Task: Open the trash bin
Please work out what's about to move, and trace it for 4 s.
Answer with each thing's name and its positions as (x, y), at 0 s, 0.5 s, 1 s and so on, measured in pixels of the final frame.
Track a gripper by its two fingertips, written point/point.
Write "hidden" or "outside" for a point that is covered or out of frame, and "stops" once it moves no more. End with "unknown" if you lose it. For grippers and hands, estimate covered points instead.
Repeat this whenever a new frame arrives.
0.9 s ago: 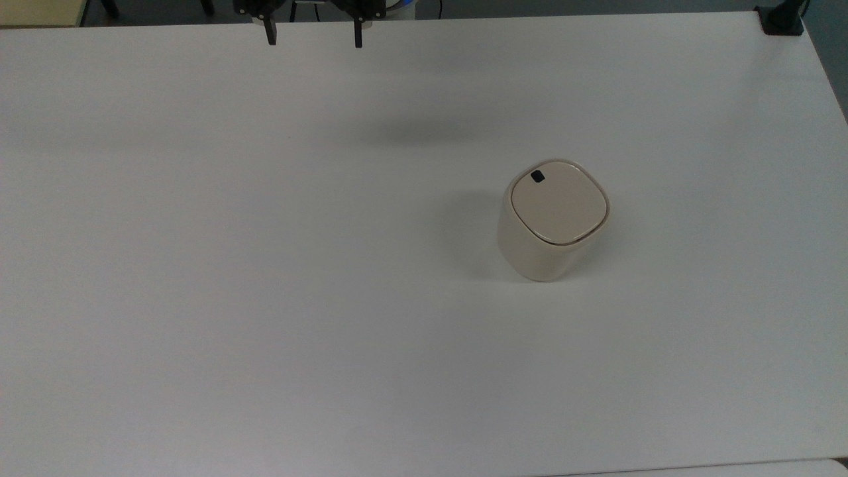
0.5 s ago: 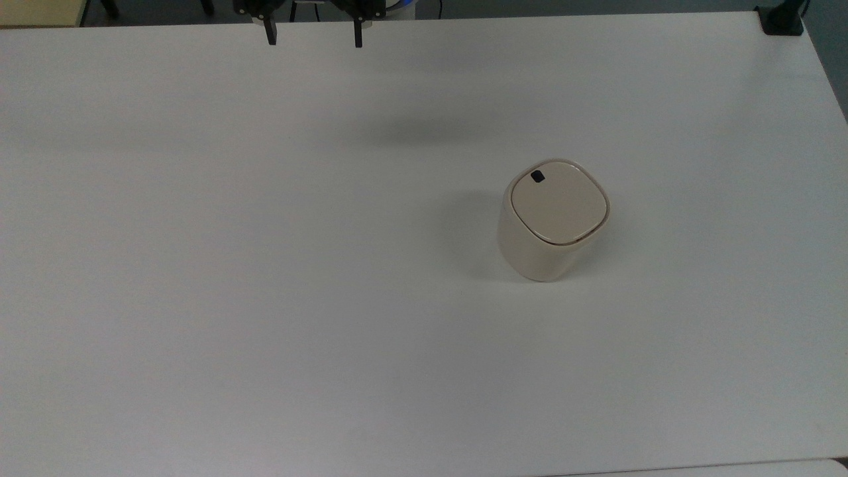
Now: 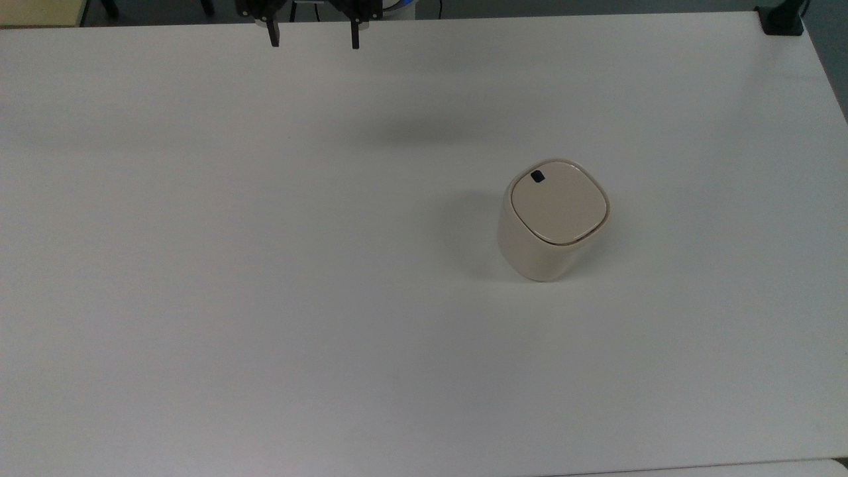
beige trash bin lid: (559, 203) (559, 203) (559, 203) (559, 203) (559, 203) (560, 203) (562, 201) (578, 204) (590, 207)
gripper: (280, 43)/(352, 45) (311, 52)/(321, 52) (354, 68)/(359, 66) (482, 145)/(482, 144) (521, 174)/(522, 173) (536, 190)/(536, 190) (537, 191)/(537, 191) (469, 156)/(470, 155) (349, 90)/(354, 90)

